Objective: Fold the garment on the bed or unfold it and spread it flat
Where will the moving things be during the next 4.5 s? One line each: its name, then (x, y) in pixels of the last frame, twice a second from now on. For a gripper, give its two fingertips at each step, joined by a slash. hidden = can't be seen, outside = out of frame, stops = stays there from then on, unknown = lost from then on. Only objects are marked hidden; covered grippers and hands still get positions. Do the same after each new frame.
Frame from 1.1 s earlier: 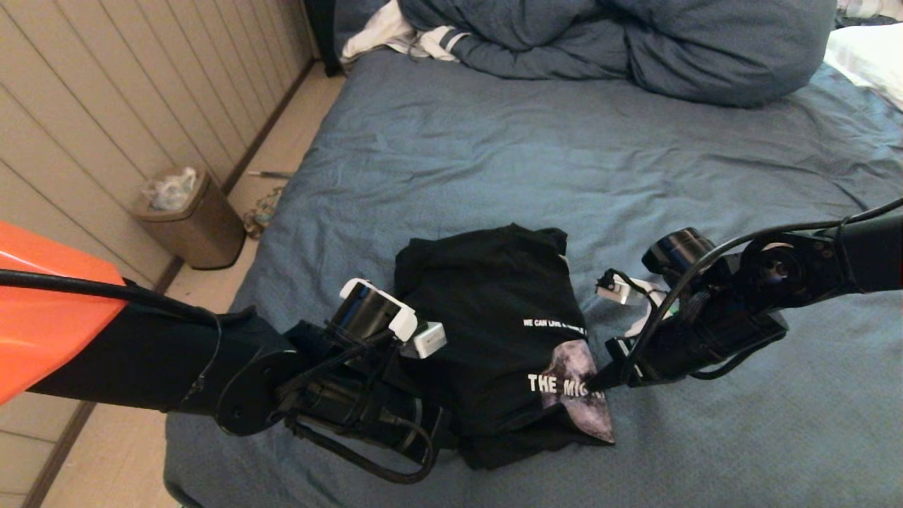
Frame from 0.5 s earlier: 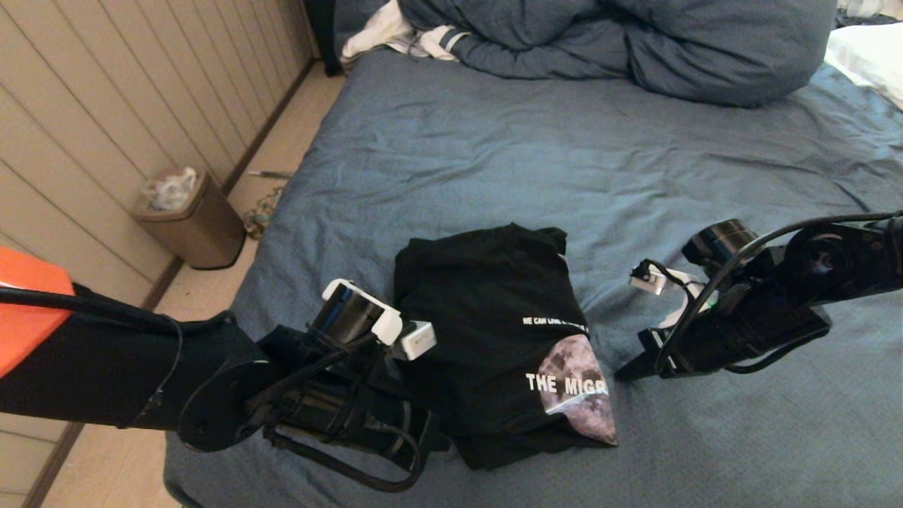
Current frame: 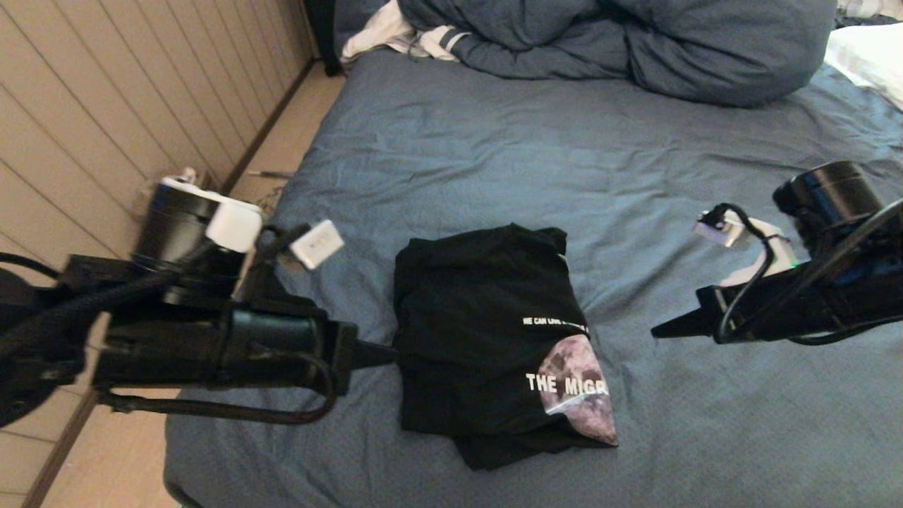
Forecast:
robot's left gripper: (390, 355)/(391, 355) (129, 314)/(130, 313) (35, 497)/(36, 497) outside outside outside outside outside outside outside
robot's right gripper: (656, 333)/(657, 333) (781, 324)/(783, 324) (870, 484)/(872, 483) outside outside outside outside outside stops

